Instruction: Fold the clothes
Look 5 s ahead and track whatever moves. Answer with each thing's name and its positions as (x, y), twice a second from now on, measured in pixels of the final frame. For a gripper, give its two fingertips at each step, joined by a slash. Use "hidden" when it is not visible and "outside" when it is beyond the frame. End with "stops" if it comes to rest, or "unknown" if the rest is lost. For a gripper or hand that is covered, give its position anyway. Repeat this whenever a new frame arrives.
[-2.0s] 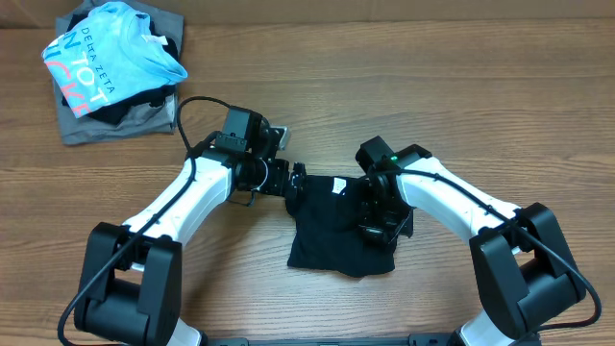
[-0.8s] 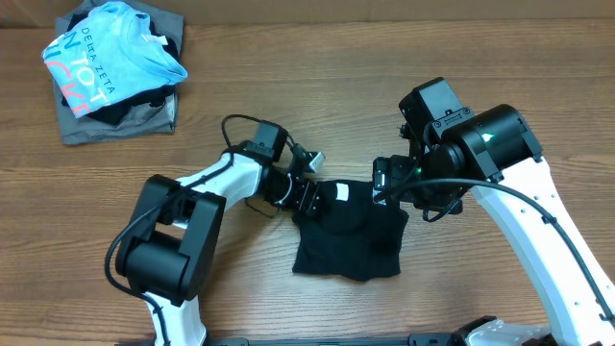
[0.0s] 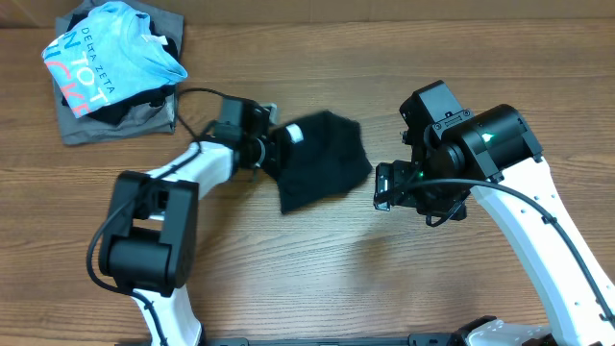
folded black shirt: (320, 160) (259, 115) (213, 63) (164, 34) (123, 40) (114, 48) (107, 51) (112, 53) (112, 57) (111, 62) (110, 62)
robot's left gripper: (281, 150)/(282, 150) (224, 104)/(225, 104) (188, 33)/(189, 33) (134, 9)/(135, 9) (81, 29)/(83, 28) (43, 70)/(74, 49) (11, 42)/(46, 13) outside (119, 41)/(124, 38) (72, 5)/(76, 2) (89, 32)/(96, 27)
robot's right gripper: (377, 204)/(425, 210) (375, 204)/(429, 213) (376, 205)/(431, 218) (377, 205)/(431, 219) (374, 206)/(428, 221) (371, 207)/(425, 222) (371, 207)/(425, 222) (375, 205)/(429, 220) (375, 207)/(429, 221) (377, 211)/(430, 226) (376, 211)/(430, 226)

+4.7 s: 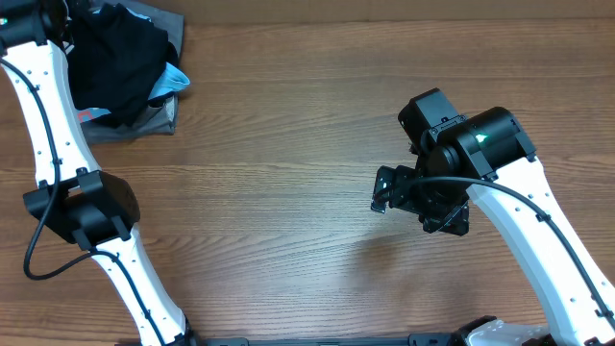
robot's left gripper: outside (97, 49)/(109, 42) (59, 13)/outside (40, 9)/outside (70, 90)/(136, 79) (69, 101)/(140, 96) (72, 96)/(140, 89) stops
robot's right gripper: (377, 211)/(430, 226) (377, 211)/(430, 226) (383, 206)/(437, 223) (391, 222)/(448, 235) (411, 257)/(463, 266) (402, 197)/(458, 191) (403, 197)/(463, 186) (405, 196)/(464, 185) (514, 174)/(574, 194) (583, 234)/outside (514, 194)/(556, 217)

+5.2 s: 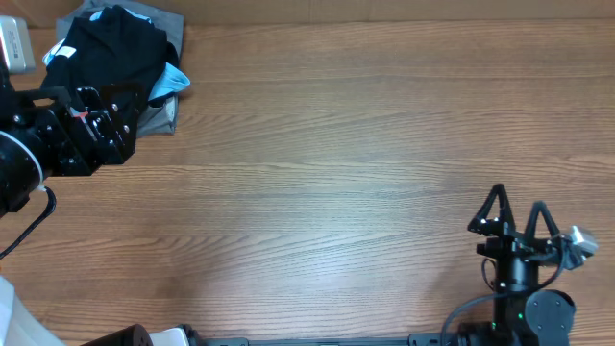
robot's left gripper: (72, 96)/(141, 89) (72, 97)/(141, 89) (72, 97)/(141, 89) (72, 97)/(141, 89) (72, 97)/(141, 89) (72, 97)/(141, 89) (72, 97)/(141, 89) (76, 104)/(148, 100) (128, 156)/(201, 178) (144, 192)/(202, 196) (154, 195)/(202, 193)
robot's right gripper: (497, 186)/(537, 203) (482, 182)/(520, 194) (469, 187)/(508, 202) (457, 190)/(503, 198) (444, 195)/(495, 195) stops

